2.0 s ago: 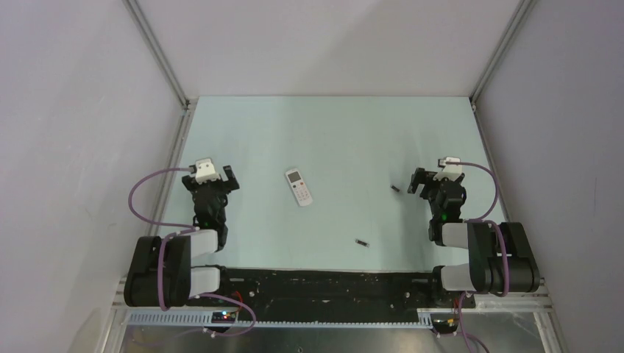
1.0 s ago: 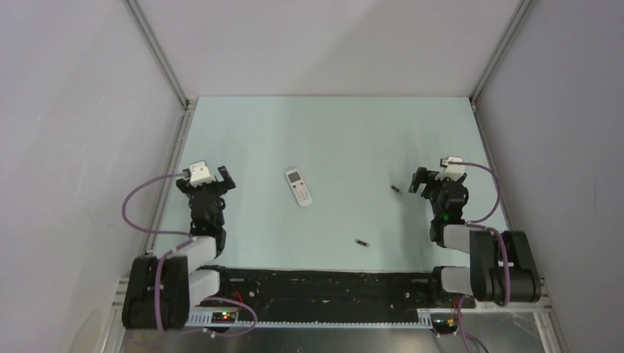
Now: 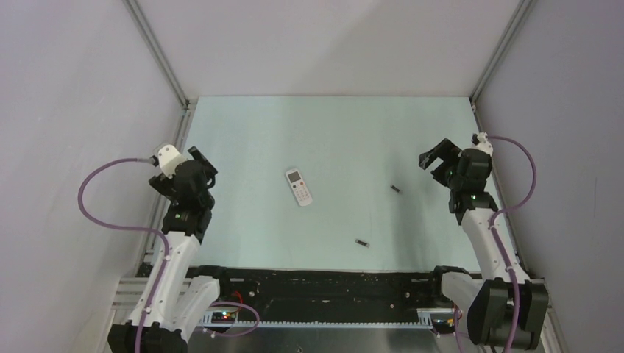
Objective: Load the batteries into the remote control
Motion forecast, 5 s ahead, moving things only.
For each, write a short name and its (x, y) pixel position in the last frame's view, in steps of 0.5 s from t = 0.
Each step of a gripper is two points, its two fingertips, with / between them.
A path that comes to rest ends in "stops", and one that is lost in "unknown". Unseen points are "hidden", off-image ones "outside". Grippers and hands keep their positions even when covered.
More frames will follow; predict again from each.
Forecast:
white remote control: (298, 187) (298, 187) (298, 187) (298, 187) (298, 187) (298, 187) (298, 187) (298, 187) (298, 187) (301, 201) (314, 206)
robot's left gripper: (171, 181)/(196, 162) (177, 188)/(202, 170) (180, 191)/(204, 172) (194, 191)/(218, 175) (202, 192)/(225, 175) (207, 191)/(229, 175) (208, 191)/(230, 175) (208, 191)/(230, 175) (208, 191)/(230, 175) (219, 189)/(239, 175) (266, 197)/(284, 185)
robot's right gripper: (422, 156)/(443, 171) (426, 168)/(441, 187) (380, 173)/(405, 180) (315, 179)/(339, 174) (302, 187)/(321, 183) (298, 192)/(312, 189) (298, 193)/(304, 191) (296, 194)/(303, 192) (293, 200)/(298, 198) (312, 216)/(317, 213) (325, 221)/(330, 217)

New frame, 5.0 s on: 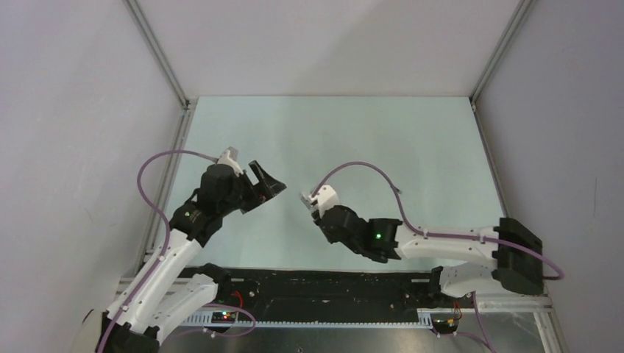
white remote control: (314, 207) (317, 195) (315, 189) (306, 192) (297, 194) (295, 196) (297, 198) (302, 203) (294, 205) (297, 207) (304, 210)
robot's left gripper: (264, 197)/(283, 185) (274, 197)/(290, 180) (281, 189)/(291, 167) (284, 191)/(294, 170) (288, 193)/(294, 181) (289, 191)/(291, 186) (287, 189)/(289, 184) (292, 192)/(295, 189) (289, 195)/(293, 195) (291, 197)/(294, 198) (296, 199)/(297, 199)
robot's right gripper: (321, 222)/(326, 218) (329, 206)/(334, 201) (330, 193)/(334, 188) (318, 198)/(321, 193) (309, 197)/(310, 192) (308, 198)/(311, 194) (298, 223)/(313, 199) (321, 222)/(336, 199) (331, 235)/(345, 210) (339, 218)/(356, 208) (349, 217)/(364, 217)

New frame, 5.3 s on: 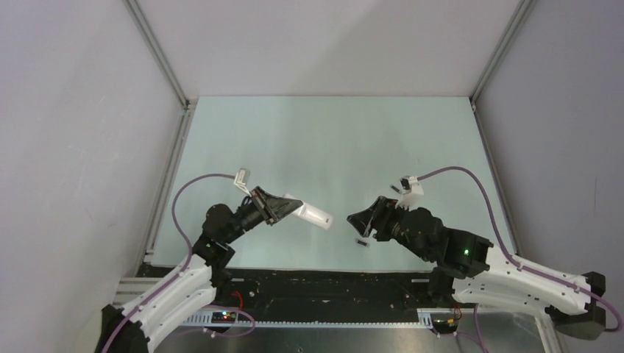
robot's right gripper: (348, 217)/(363, 218) (342, 219)/(357, 220) (332, 219)/(345, 219) (336, 220)/(343, 221) (333, 218)/(340, 219) (333, 218)/(339, 219) (331, 220)/(338, 221) (331, 219)/(338, 219) (329, 217)/(335, 218) stops

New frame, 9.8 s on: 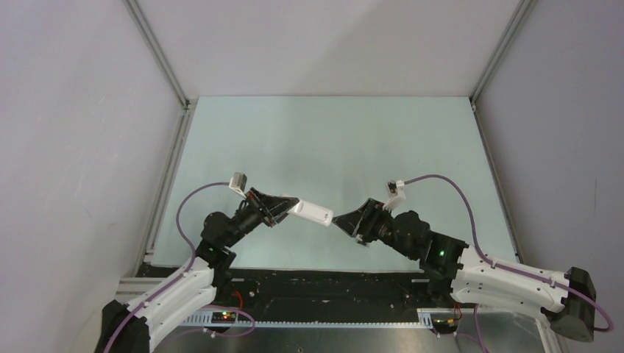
robot's right gripper: (334, 218)/(344, 220) (331, 217)/(341, 219) (327, 216)/(337, 218) (326, 216)/(336, 217) (327, 216)/(337, 218) (330, 217)/(340, 219) (341, 216)/(352, 216) (327, 216)/(342, 201) (316, 228)/(328, 206) (316, 233)/(326, 214) (317, 232)/(325, 217)

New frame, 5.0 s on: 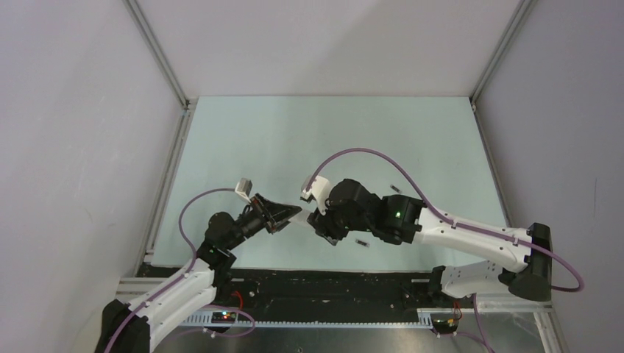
white remote control: (308, 220) (308, 221) (308, 221) (308, 223) (304, 226) (301, 230) stops
white battery cover: (319, 225) (319, 226) (319, 226) (320, 224) (326, 217) hidden hidden (336, 217) stops
robot's left gripper: (300, 209)/(300, 207) (300, 210)/(300, 208) (300, 210)/(300, 208) (301, 212)/(301, 209) (297, 216)/(298, 213) (294, 221)/(295, 218) stops
robot's right gripper: (317, 232)/(325, 217) (319, 228)/(324, 219) (319, 228)/(323, 220) (320, 228)/(324, 220) (337, 210)/(343, 205) (336, 215)/(342, 212) (332, 221)/(345, 215) (340, 216)/(355, 209) (359, 235)/(372, 230) (358, 251)/(369, 245) (360, 248)/(372, 243)

